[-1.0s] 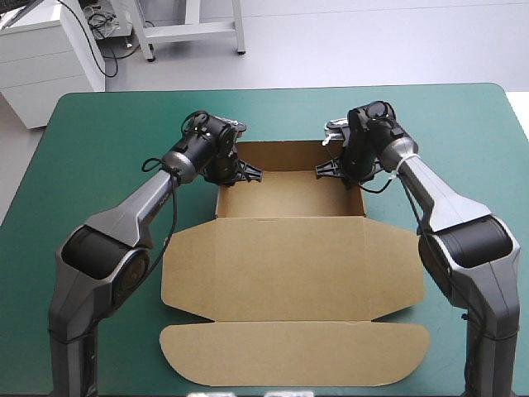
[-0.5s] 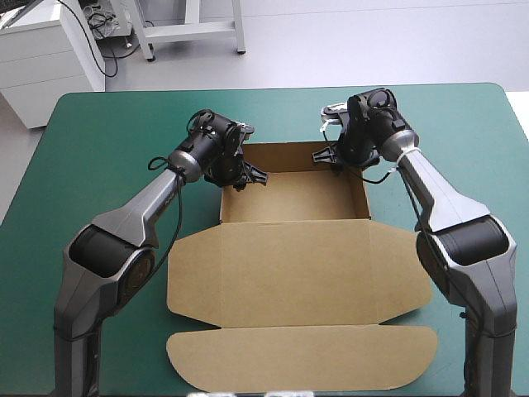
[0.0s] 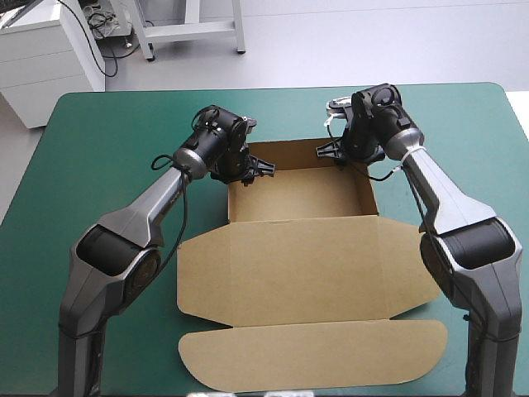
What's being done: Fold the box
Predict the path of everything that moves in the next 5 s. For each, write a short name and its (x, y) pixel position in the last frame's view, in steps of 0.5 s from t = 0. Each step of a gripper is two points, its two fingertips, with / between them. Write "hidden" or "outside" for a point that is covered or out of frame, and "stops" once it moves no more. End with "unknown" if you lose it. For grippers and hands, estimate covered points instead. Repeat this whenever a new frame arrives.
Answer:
open brown cardboard box: (308, 270) (309, 267) (309, 263) (309, 264) (309, 264) (309, 263) (340, 253) (424, 241) (457, 238) stops
left gripper: (243, 184)/(248, 184) (242, 175)/(247, 175) (236, 157)/(243, 158) (202, 140)/(210, 141) (114, 237)/(122, 239) (88, 314)/(95, 317) (93, 327)/(100, 330) stops
right gripper: (337, 167)/(343, 167) (340, 162)/(346, 162) (344, 153)/(350, 153) (349, 143)/(356, 143) (354, 141)/(362, 141) (358, 162)/(367, 162) (396, 171)/(405, 170) outside outside outside (498, 122)/(514, 117)

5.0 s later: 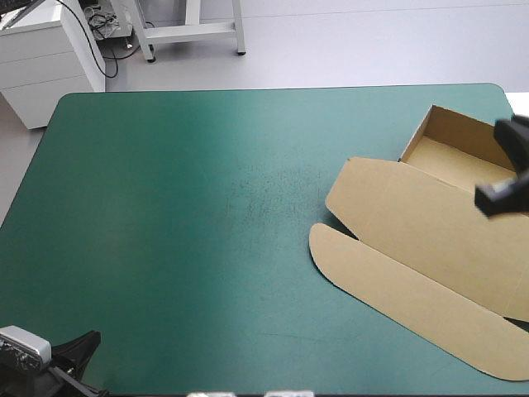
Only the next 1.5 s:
right gripper: (498, 122)/(514, 117) (489, 269)/(501, 266) (454, 328)/(462, 326) (431, 322)/(438, 319)

